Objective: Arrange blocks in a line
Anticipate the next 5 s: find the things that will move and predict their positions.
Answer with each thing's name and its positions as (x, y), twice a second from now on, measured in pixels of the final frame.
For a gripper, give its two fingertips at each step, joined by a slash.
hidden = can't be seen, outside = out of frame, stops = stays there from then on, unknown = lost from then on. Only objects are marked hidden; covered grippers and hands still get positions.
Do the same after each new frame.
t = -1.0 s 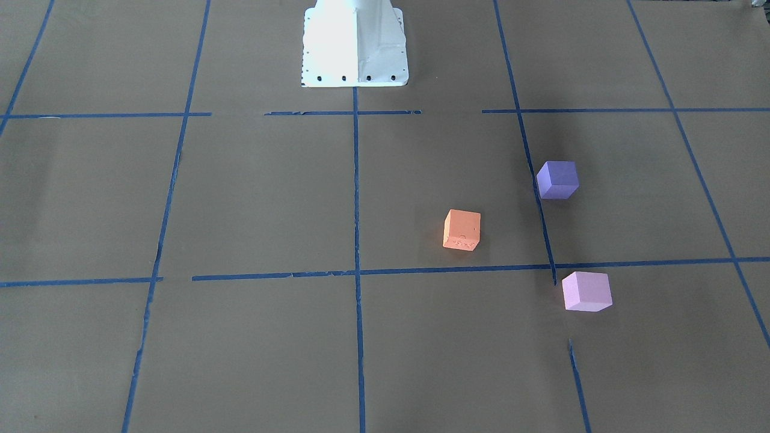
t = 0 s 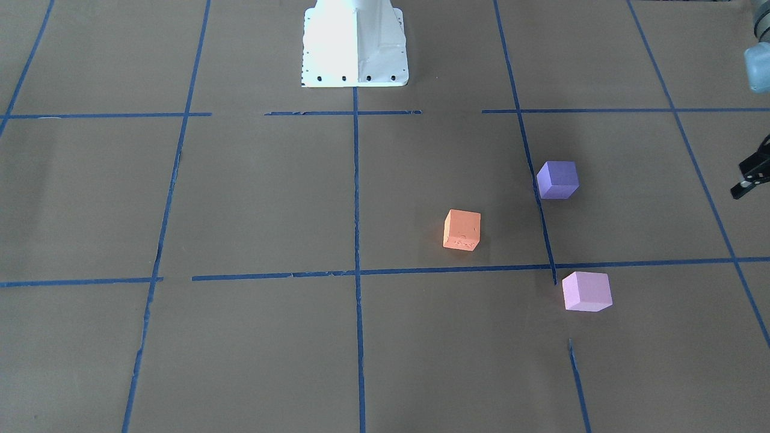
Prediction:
orange block: (462, 230) (462, 230) (462, 230) (462, 230) (462, 230) (479, 230) (550, 233) (581, 236) stops
robot's left gripper: outside/(743, 195) (618, 243)/(572, 230) (520, 245)/(476, 237) (490, 237)/(449, 232) (478, 235)/(443, 232) (479, 232)/(453, 230) (570, 235)/(543, 233) (598, 238)/(572, 237) (600, 237)/(566, 237) (631, 236)/(588, 235) outside/(750, 224)

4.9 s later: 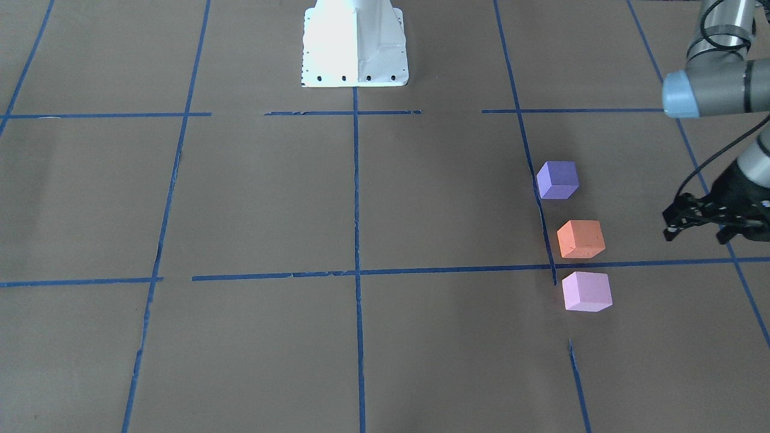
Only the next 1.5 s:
robot's left gripper: (765, 237)/(712, 233) outside outside outside

